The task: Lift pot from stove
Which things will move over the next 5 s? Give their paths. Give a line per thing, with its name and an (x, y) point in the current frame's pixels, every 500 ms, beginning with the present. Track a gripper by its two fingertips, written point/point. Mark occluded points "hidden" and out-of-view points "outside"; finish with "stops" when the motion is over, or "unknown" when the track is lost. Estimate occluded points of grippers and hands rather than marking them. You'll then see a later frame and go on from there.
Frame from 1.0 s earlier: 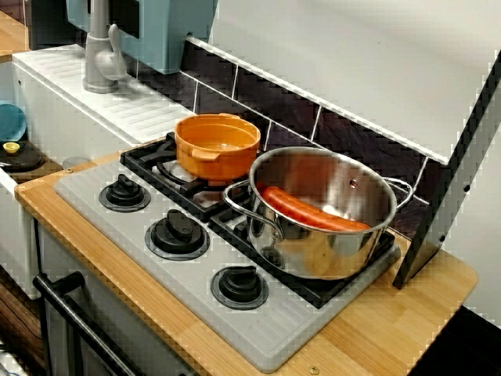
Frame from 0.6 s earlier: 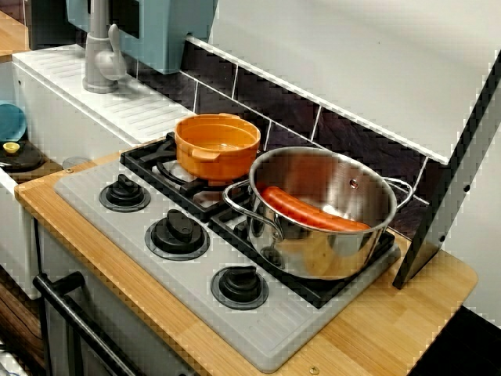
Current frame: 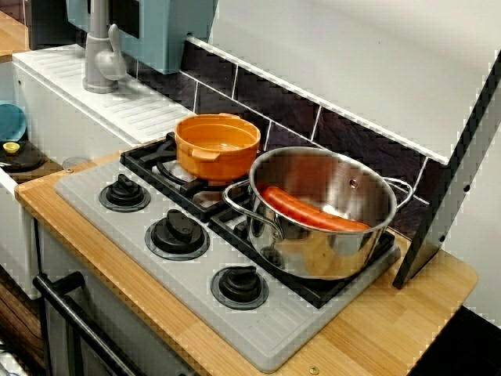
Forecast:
black robot gripper: outside outside (156, 8)/(190, 0) (141, 19)/(176, 5) (135, 57)/(175, 36) (155, 98)/(191, 76) (164, 116)/(202, 93) (173, 128)/(212, 105) (175, 117)/(213, 94) (169, 122)/(209, 99) (164, 133)/(203, 110)

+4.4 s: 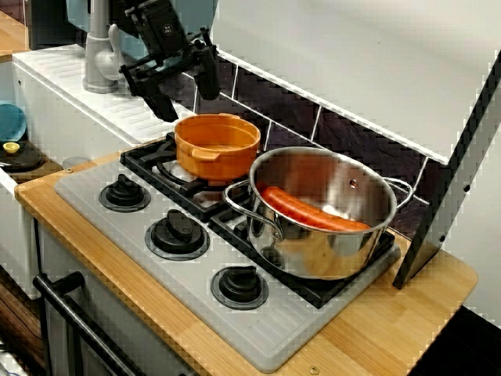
orange pot: (218, 147) (218, 147) (219, 147) (219, 146) (219, 146) (219, 146) (219, 142) (225, 134) (220, 115) (210, 80) (210, 62)
black robot gripper: (171, 120)/(210, 97) (165, 130)/(205, 108) (159, 141)/(199, 119) (156, 151)/(196, 129) (165, 156)/(202, 134) (166, 156)/(203, 135) (173, 157)/(190, 144) (180, 151)/(193, 142) (175, 132)/(187, 125) (166, 97)/(179, 90) (164, 79)/(177, 72)

